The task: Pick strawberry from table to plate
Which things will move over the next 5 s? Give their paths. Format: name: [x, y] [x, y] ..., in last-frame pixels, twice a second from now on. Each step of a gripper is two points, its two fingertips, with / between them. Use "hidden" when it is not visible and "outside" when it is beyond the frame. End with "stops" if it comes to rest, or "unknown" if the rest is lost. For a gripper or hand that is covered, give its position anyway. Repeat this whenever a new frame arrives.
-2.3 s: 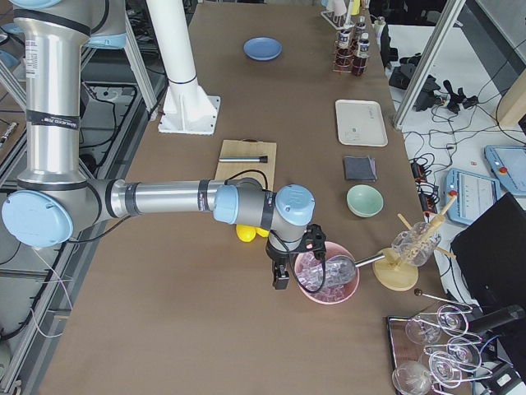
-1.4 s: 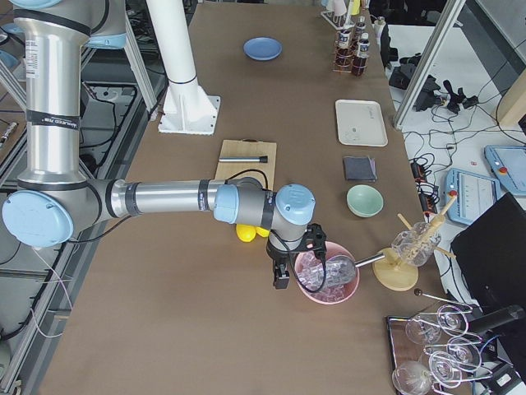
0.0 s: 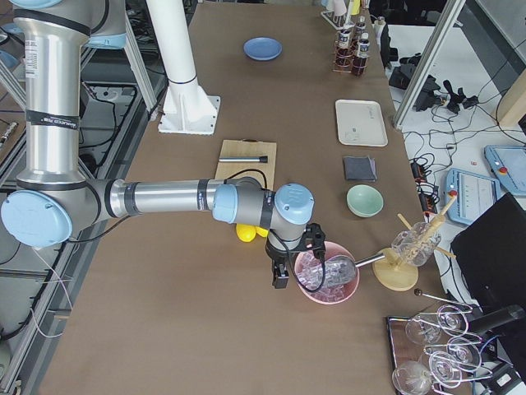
blue plate: [262, 49] [262, 49] [262, 49] [262, 49] [262, 49] [262, 49] [262, 49] [268, 50] [275, 52] [283, 55] [286, 67]
left gripper: outside outside outside outside [277, 33]/[278, 30] [275, 36]/[276, 33] [273, 41]/[273, 38] [272, 42]/[272, 39] [276, 43]/[276, 41] [282, 45]/[282, 42] [284, 56]/[284, 53]
right gripper: [279, 287]/[279, 280] [281, 284]/[281, 277] [285, 276]/[285, 269] [290, 260]/[290, 253] [296, 244]/[295, 237] [297, 237]/[296, 231] [296, 236]/[295, 229] [296, 235]/[295, 228] [302, 220]/[301, 214] [311, 200]/[311, 195] [311, 196]/[310, 191]

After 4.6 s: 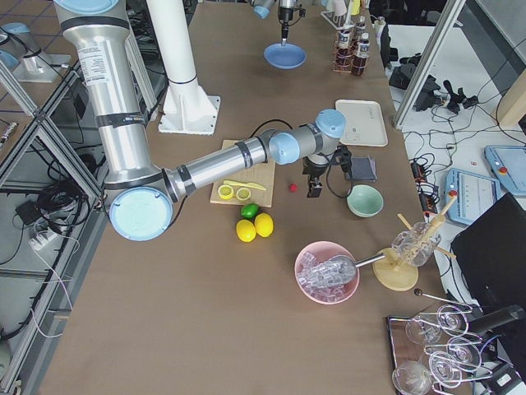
blue plate: [284, 56] [287, 69] [289, 82] [290, 93] [287, 96] [285, 101] [284, 105] stops
left gripper: [284, 45]/[284, 43] [284, 58]/[284, 56] [285, 71]/[285, 68] [285, 81]/[285, 78] [283, 84]/[283, 82] [280, 88]/[280, 85] [280, 89]/[280, 85] [283, 82]/[283, 78] [288, 70]/[288, 66] [293, 57]/[293, 53] [296, 50]/[296, 46]
right gripper: [313, 197]/[312, 191] [310, 196]/[309, 191] [307, 196]/[306, 190] [303, 195]/[302, 190] [298, 193]/[297, 188] [295, 191]/[294, 186] [297, 182]/[296, 178] [298, 159]/[297, 155] [292, 138]/[292, 134] [286, 116]/[286, 113] [286, 110]/[286, 107]

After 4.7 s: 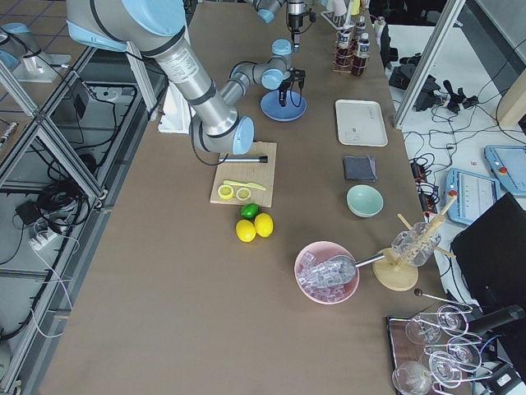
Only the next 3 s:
right gripper: [283, 106]/[284, 103] [288, 114]/[289, 110] [294, 121]/[294, 117] [306, 174]/[306, 168] [320, 235]/[319, 227] [324, 275]/[323, 267] [315, 285]/[313, 277]

